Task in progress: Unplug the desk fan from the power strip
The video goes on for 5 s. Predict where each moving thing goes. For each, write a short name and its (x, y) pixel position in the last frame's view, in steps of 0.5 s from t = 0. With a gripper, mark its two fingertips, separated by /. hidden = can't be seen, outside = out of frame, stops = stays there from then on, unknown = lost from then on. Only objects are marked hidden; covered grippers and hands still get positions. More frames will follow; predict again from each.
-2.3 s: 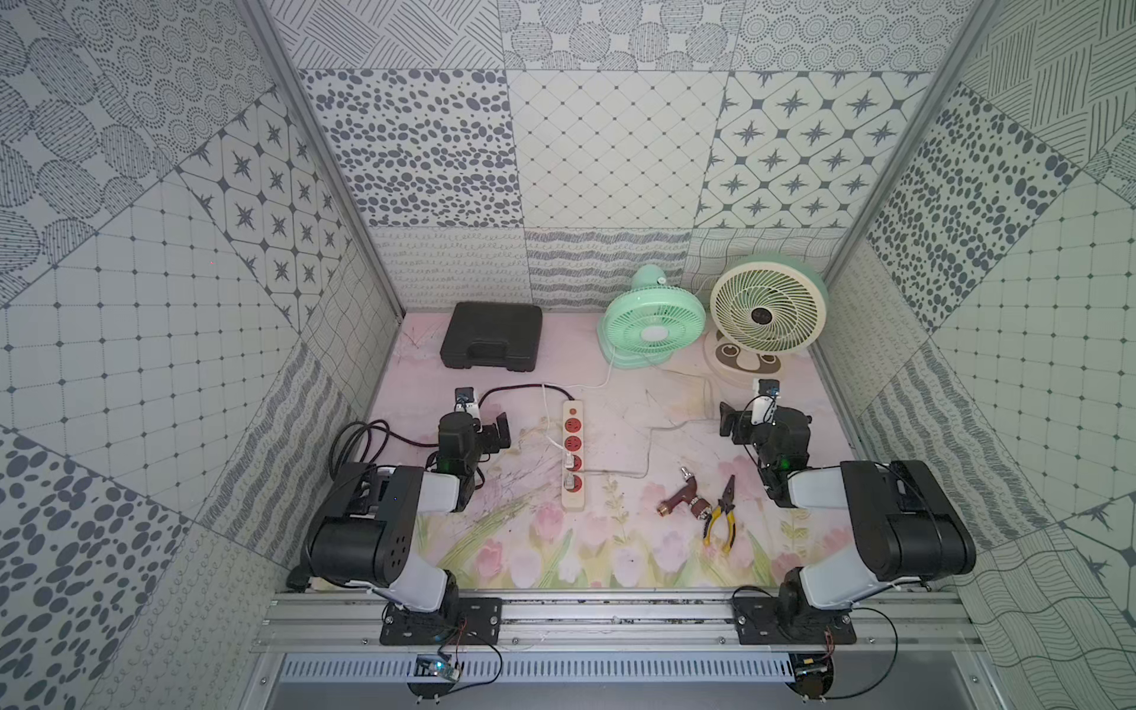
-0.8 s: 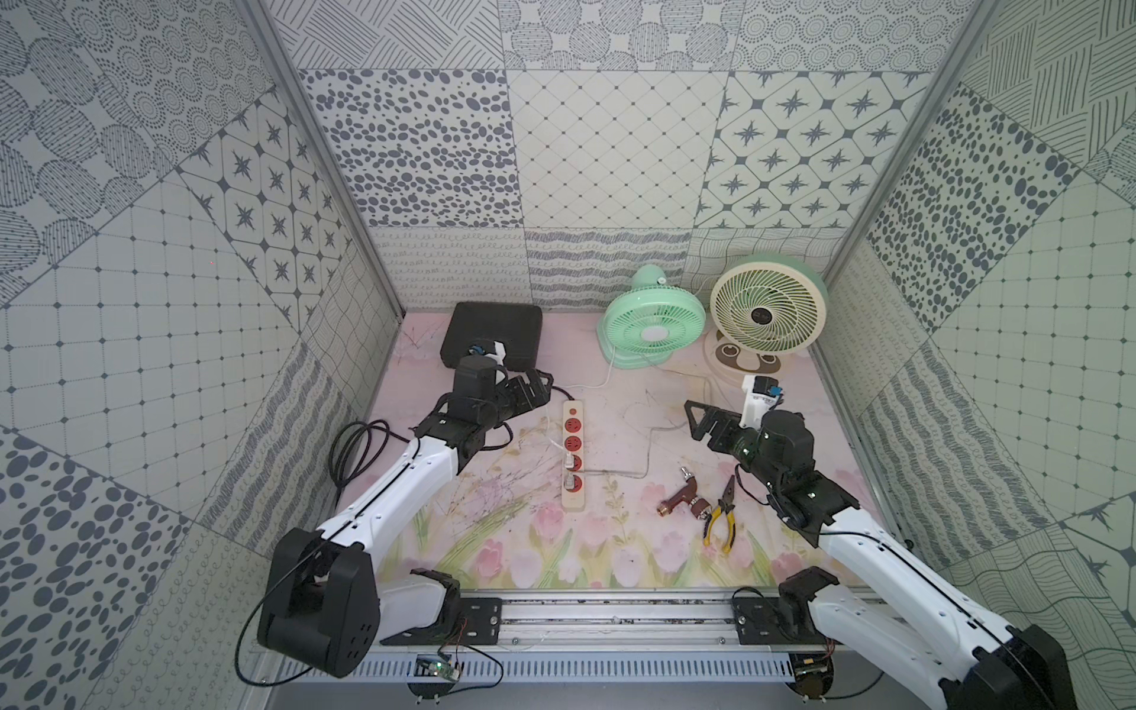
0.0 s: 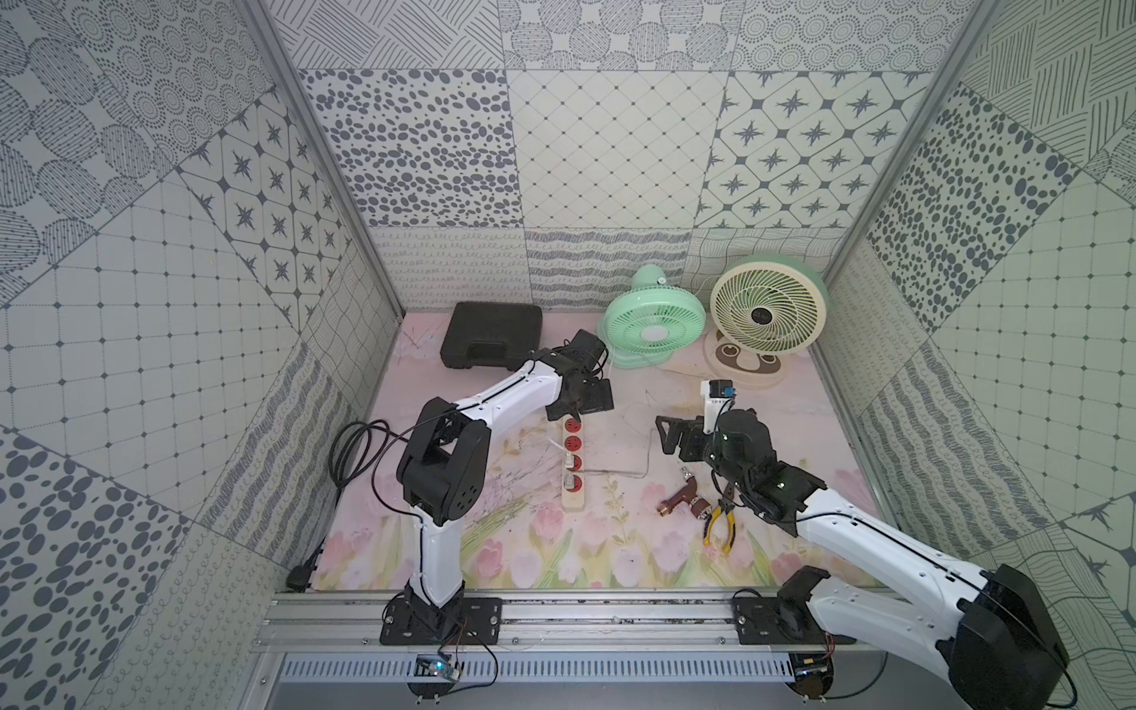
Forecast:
left gripper: (548, 419)/(612, 406) (550, 428)/(603, 421) (551, 429)/(597, 422) stops
right gripper: (666, 453)/(657, 417) (666, 453)/(657, 419) (659, 463)/(649, 428) (639, 490)/(623, 456) (614, 517)/(595, 487) (600, 518)/(585, 492) (593, 509)/(580, 483) (587, 506)/(578, 479) stops

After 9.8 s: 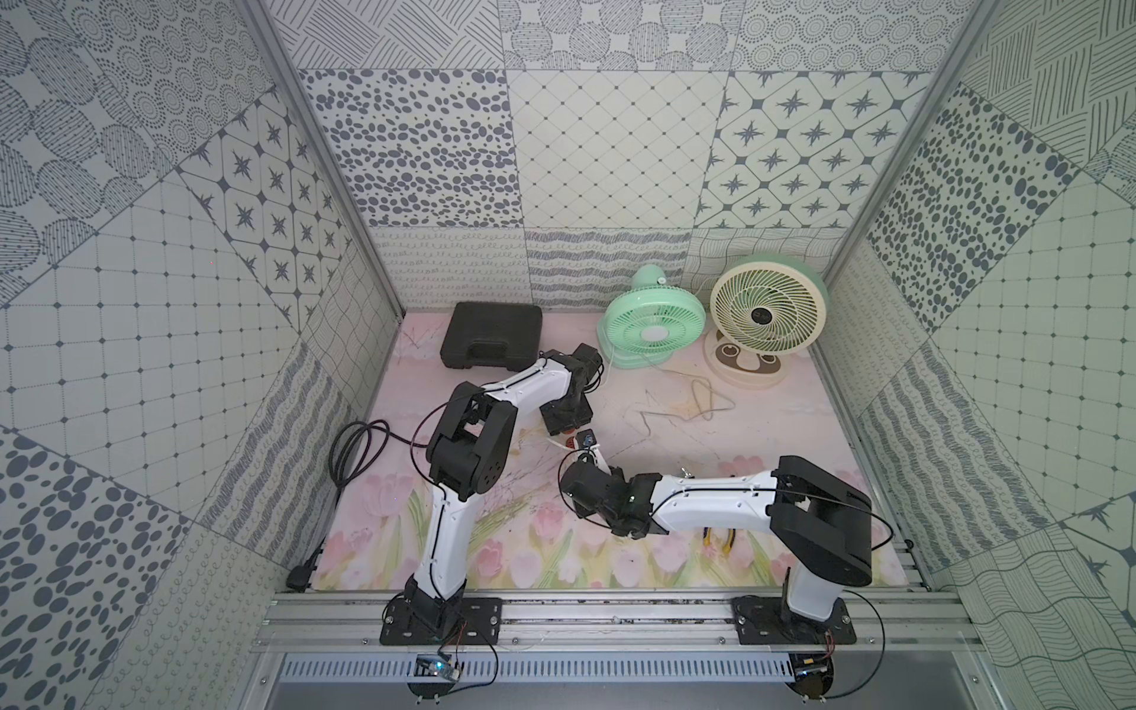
right gripper: (584, 501)/(577, 477) (582, 501)/(575, 477) (586, 502)/(580, 477) (586, 502)/(581, 477) (584, 501)/(577, 477) (583, 502)/(576, 478) (586, 506)/(579, 481) (623, 482)/(621, 459) (667, 449)/(670, 427) (700, 427)/(708, 406) (712, 421)/(721, 401)

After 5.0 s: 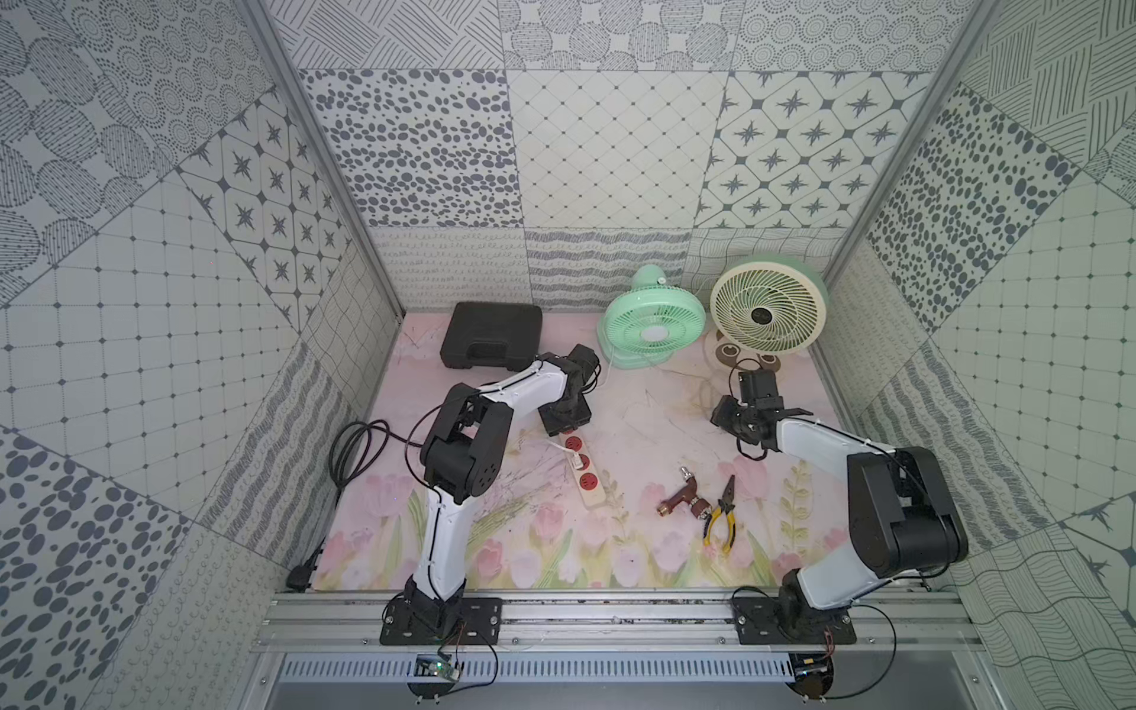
right gripper: (712, 421)/(721, 401) (701, 425)/(709, 401) (690, 438)/(692, 410) (667, 455)/(659, 425) (629, 485)/(610, 457) (603, 503)/(580, 475) (591, 492)/(570, 461) stops

